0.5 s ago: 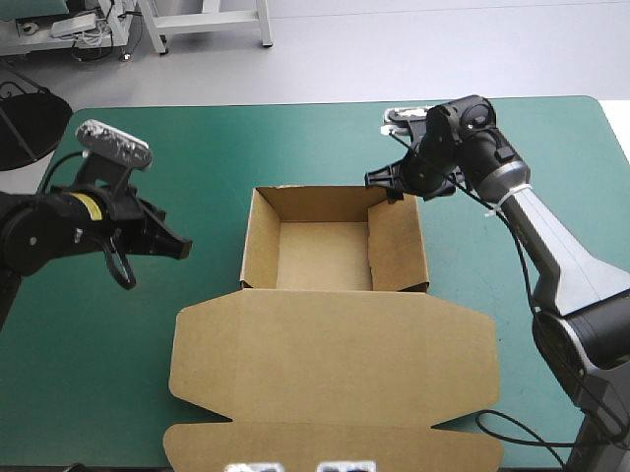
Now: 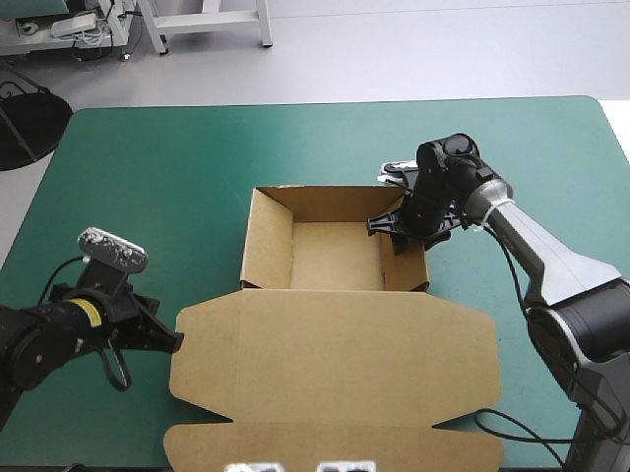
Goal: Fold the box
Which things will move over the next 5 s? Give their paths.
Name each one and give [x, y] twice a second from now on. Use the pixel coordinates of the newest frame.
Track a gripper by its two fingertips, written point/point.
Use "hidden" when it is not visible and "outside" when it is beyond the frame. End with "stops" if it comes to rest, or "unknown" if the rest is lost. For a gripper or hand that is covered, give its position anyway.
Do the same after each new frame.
brown cardboard box: [335, 333] [385, 321] [435, 308] [502, 296] [548, 307] [540, 312] stops
left gripper: [149, 305]/[160, 319] [145, 329]/[158, 339] [142, 354]/[155, 359] [140, 369]/[154, 372] [136, 367]/[150, 369] [124, 362]/[139, 362] [120, 360]/[135, 360] [120, 359]/[134, 359] [133, 362]/[146, 363] [133, 363]/[144, 365] [130, 364]/[141, 366]
right gripper: [397, 254]/[421, 250] [457, 236]/[477, 234] [517, 218]/[533, 217] [609, 212]/[622, 213] outside [628, 243]/[628, 248] outside [605, 222]/[628, 232] [557, 325]/[610, 329] [536, 361]/[593, 365] [529, 370]/[583, 374]

